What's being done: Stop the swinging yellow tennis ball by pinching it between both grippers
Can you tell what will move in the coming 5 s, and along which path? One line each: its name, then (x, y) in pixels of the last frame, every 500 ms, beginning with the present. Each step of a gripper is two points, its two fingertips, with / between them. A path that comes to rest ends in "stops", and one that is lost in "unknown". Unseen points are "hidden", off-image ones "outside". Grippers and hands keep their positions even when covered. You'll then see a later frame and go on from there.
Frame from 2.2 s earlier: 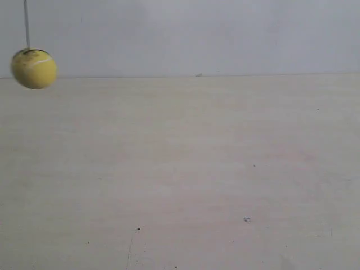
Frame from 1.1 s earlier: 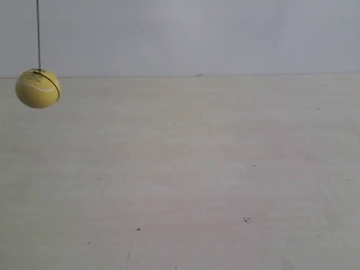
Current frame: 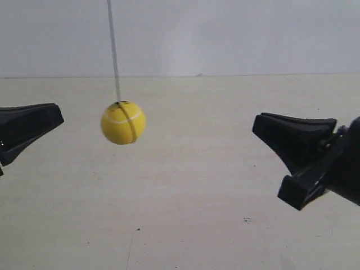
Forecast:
yellow tennis ball: (123, 123) (136, 109) (148, 96) (152, 94) (145, 107) (145, 109) (145, 111) (142, 110) (138, 104) stops
robot's left gripper: (64, 110)/(65, 111) (75, 102)/(76, 102) (111, 100)/(113, 101) (112, 103)/(113, 105) (114, 107)/(116, 108) (130, 124)/(131, 126) (129, 122)/(130, 124) (121, 119)/(123, 121) (122, 114)/(124, 116) (123, 116)/(125, 118) (124, 117)/(125, 119)
robot's right gripper: (254, 122)/(254, 122) (183, 93)/(183, 93) (174, 102)/(174, 102) (175, 98)/(175, 98) (169, 95)/(169, 95) (166, 102)/(166, 102) (164, 104)/(164, 104) (164, 105)/(164, 105) (163, 104)/(163, 104) (157, 109)/(157, 109) (155, 109)/(155, 109)

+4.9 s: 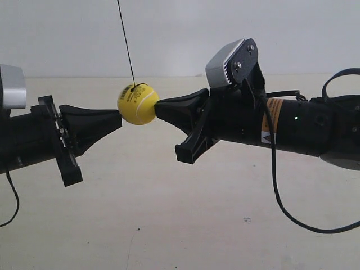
yellow tennis ball: (138, 104) (139, 106) (139, 108) (139, 107) (139, 108) (139, 109) (132, 114) (114, 126) (134, 116) (124, 130) (119, 139)
robot's left gripper: (124, 117)/(125, 119) (124, 117)/(125, 119) (124, 117)/(125, 119) (121, 110)/(122, 112) (121, 111)/(122, 113) (122, 114)/(123, 116) (107, 103)/(108, 104) (84, 107)/(86, 108) (111, 106)/(112, 107) (119, 124)/(120, 126) (120, 126)/(121, 128)
robot's right gripper: (155, 109)/(155, 109) (155, 110)/(155, 110) (154, 110)/(154, 110) (154, 109)/(154, 109) (154, 109)/(154, 109) (154, 109)/(154, 109) (178, 104)/(178, 104) (201, 104)/(201, 104) (174, 106)/(174, 106) (158, 112)/(158, 112) (141, 142)/(141, 142)

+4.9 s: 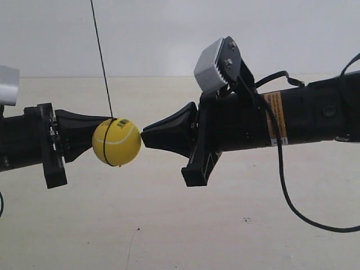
yellow tennis ball: (116, 142) (131, 130) (141, 125) (138, 121) (138, 121) (138, 121) (138, 121) (138, 121) (137, 123) (131, 140) (127, 151)
robot's left gripper: (120, 126)/(121, 128) (98, 119)/(99, 121) (124, 127)/(125, 129) (120, 121)/(121, 123) (120, 121)/(121, 123) (120, 121)/(121, 123) (120, 121)/(121, 123) (120, 121)/(121, 123) (120, 121)/(121, 123) (95, 109)/(96, 110) (87, 124)/(88, 126)
robot's right gripper: (140, 139)/(140, 139) (140, 142)/(140, 142) (152, 133)/(152, 133) (154, 120)/(154, 120) (153, 119)/(153, 119) (153, 119)/(153, 119) (153, 119)/(153, 119) (153, 119)/(153, 119) (153, 119)/(153, 119) (175, 118)/(175, 118) (163, 135)/(163, 135)

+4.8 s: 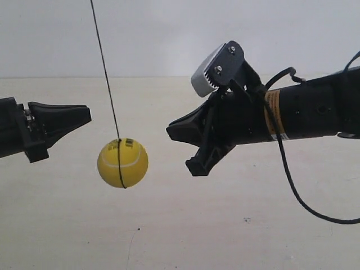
yellow tennis ball: (123, 163) (133, 133) (120, 161) (129, 142) (126, 148) (126, 163) (126, 159) (130, 136) (126, 154) (120, 160) (126, 154)
robot's left gripper: (91, 112)/(92, 113) (100, 137)/(101, 139) (109, 129)/(110, 131) (109, 131)/(110, 133) (110, 135)/(111, 137) (125, 144)/(125, 146) (120, 137)/(121, 140) (109, 144)/(109, 145) stops
robot's right gripper: (168, 131)/(168, 131) (147, 147)/(147, 147) (148, 136)/(148, 136) (140, 148)/(140, 148) (143, 146)/(143, 146) (142, 146)/(142, 146) (143, 151)/(143, 151) (143, 150)/(143, 150) (147, 144)/(147, 144) (138, 155)/(138, 155) (140, 154)/(140, 154)

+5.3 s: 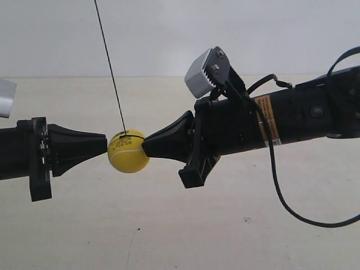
yellow tennis ball: (129, 151) (131, 171) (127, 172) (121, 169) (120, 172) (120, 177) (120, 178) (122, 173) (123, 167) (119, 178) (123, 179)
robot's left gripper: (109, 143)/(110, 144) (127, 152)/(128, 154) (113, 138)/(113, 140) (112, 146)/(112, 148) (99, 145)/(99, 147) (100, 161)/(101, 163) (101, 173)/(101, 175) (100, 172)/(101, 174) (99, 163)/(99, 165) (100, 172)/(101, 174) (100, 172)/(101, 174)
robot's right gripper: (142, 149)/(142, 149) (139, 158)/(139, 158) (141, 157)/(141, 157) (141, 156)/(141, 156) (139, 157)/(139, 157) (136, 158)/(136, 158) (136, 158)/(136, 158) (145, 156)/(145, 156) (140, 160)/(140, 160) (135, 170)/(135, 170) (139, 166)/(139, 166)

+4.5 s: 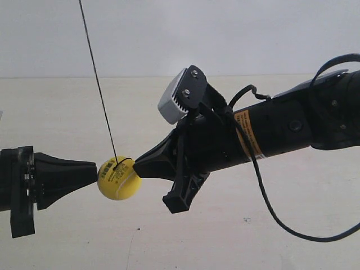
yellow tennis ball: (119, 178) (123, 179) (126, 179) (127, 179) (126, 180) (122, 181) (116, 179) (117, 178) (115, 177) (118, 180) (125, 185)
robot's left gripper: (100, 172)/(101, 174) (100, 172)/(101, 174) (106, 178)/(107, 180) (106, 178)/(107, 180) (106, 178)/(107, 180) (102, 161)/(103, 163) (61, 127)/(62, 128) outside outside outside outside
robot's right gripper: (135, 170)/(135, 170) (139, 167)/(139, 167) (139, 166)/(139, 166) (138, 167)/(138, 167) (138, 167)/(138, 167) (152, 136)/(152, 136) (160, 103)/(160, 103) (203, 75)/(203, 75) (258, 51)/(258, 51) (359, 40)/(359, 40) outside

